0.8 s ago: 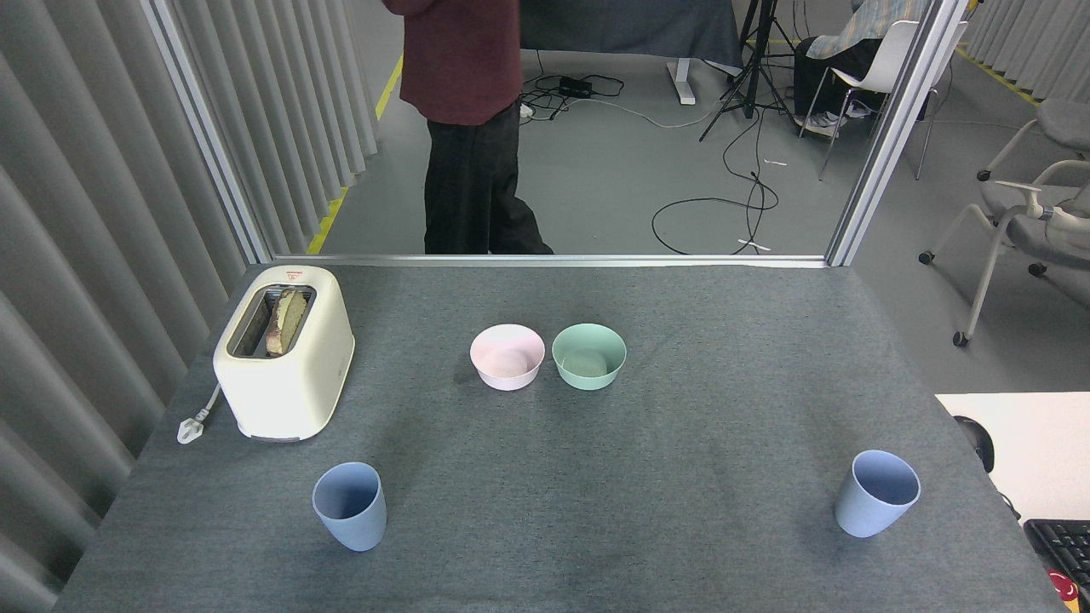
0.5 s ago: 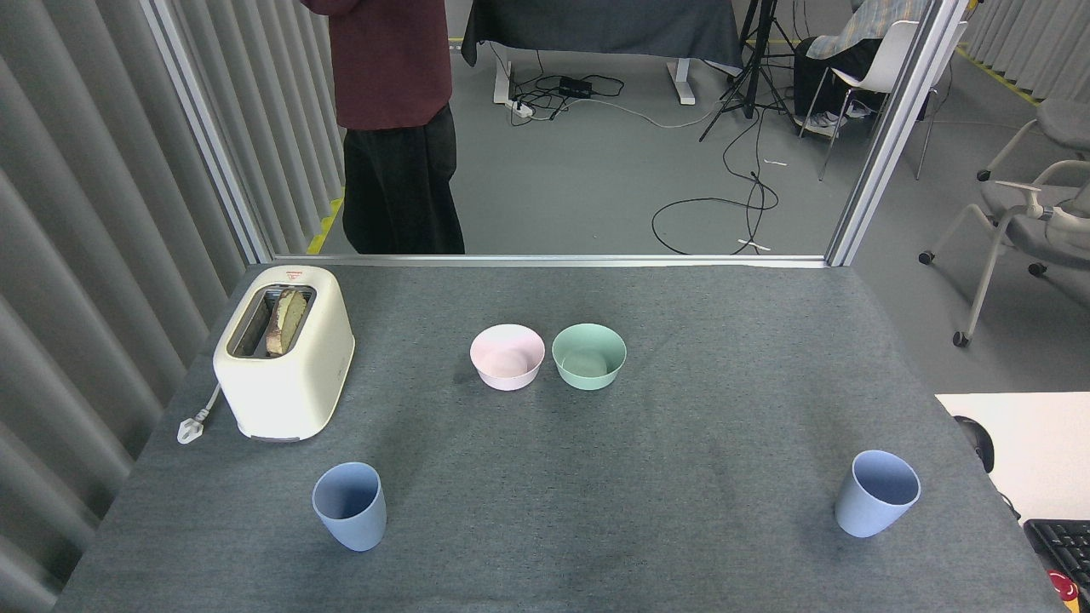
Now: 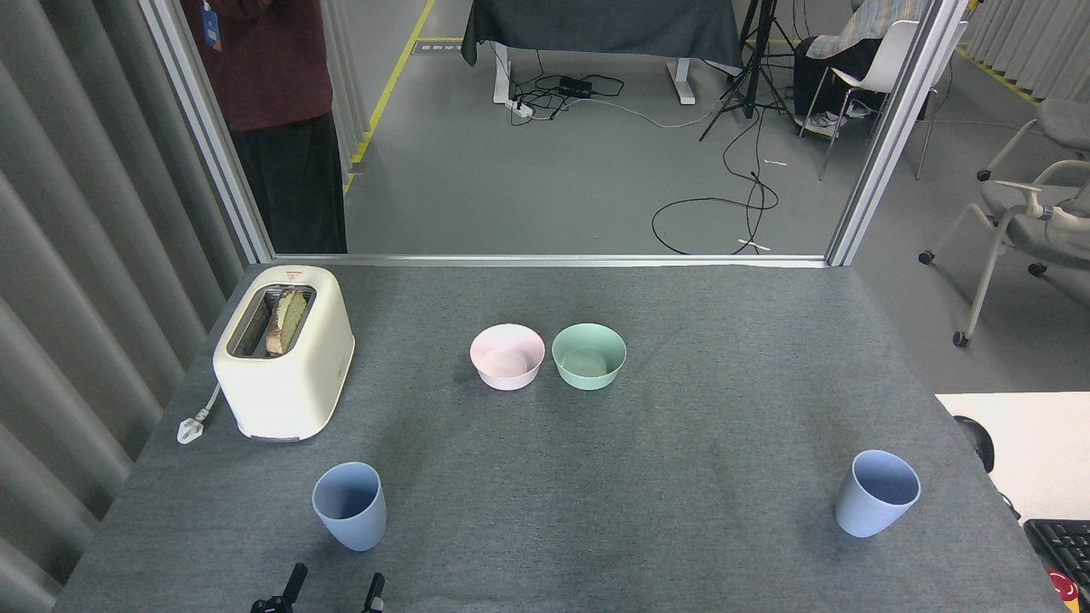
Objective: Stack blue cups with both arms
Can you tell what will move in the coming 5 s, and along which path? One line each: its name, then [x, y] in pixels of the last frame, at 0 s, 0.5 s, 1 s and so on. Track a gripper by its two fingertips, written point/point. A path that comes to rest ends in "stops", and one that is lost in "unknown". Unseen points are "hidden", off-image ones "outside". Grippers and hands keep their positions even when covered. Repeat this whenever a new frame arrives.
blue cup: [349, 506] [349, 506] [357, 499] [503, 549] [600, 582] stops
robot's left gripper: [299, 561]/[371, 568] [309, 516]/[376, 521] [351, 476]/[382, 479] [480, 495]/[509, 512] [601, 542]/[648, 586] [582, 533]/[641, 585] [566, 542]/[625, 594] [502, 575]/outside [294, 557]/[362, 563] [280, 559]/[348, 562] [277, 552]/[346, 556]
robot's right gripper: outside outside outside outside outside outside outside outside [844, 580]/[764, 564] [916, 540]/[839, 519] [906, 504]/[832, 484]

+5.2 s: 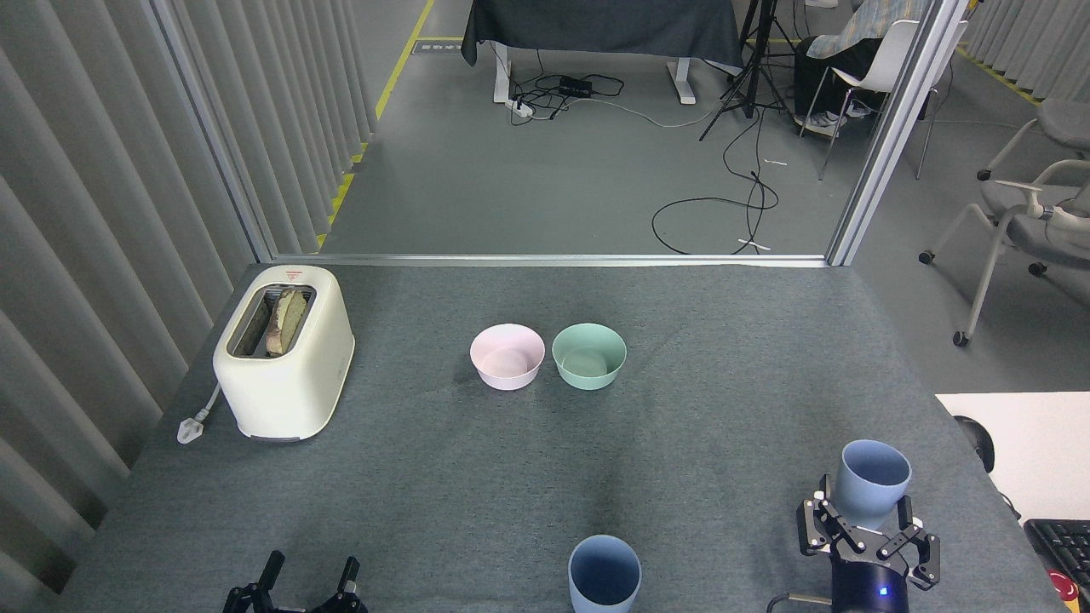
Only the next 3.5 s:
blue cup: [870, 482] [874, 485] [795, 465] [596, 478] [593, 533] [607, 540] [605, 554] [607, 562]
robot's left gripper: [277, 549]/[347, 553] [277, 548]/[347, 553] [276, 552]/[345, 557] [273, 557]/[343, 563] [272, 558]/[342, 564] [268, 559]/[339, 566] [265, 560]/[336, 567] [264, 568]/[335, 575]
robot's right gripper: [907, 494]/[834, 475] [890, 474]/[861, 466] [794, 448]/[778, 449] [595, 460]/[579, 468] [592, 516]/[577, 526] [612, 519]/[596, 529] [653, 514]/[580, 558] [773, 478]/[693, 494]

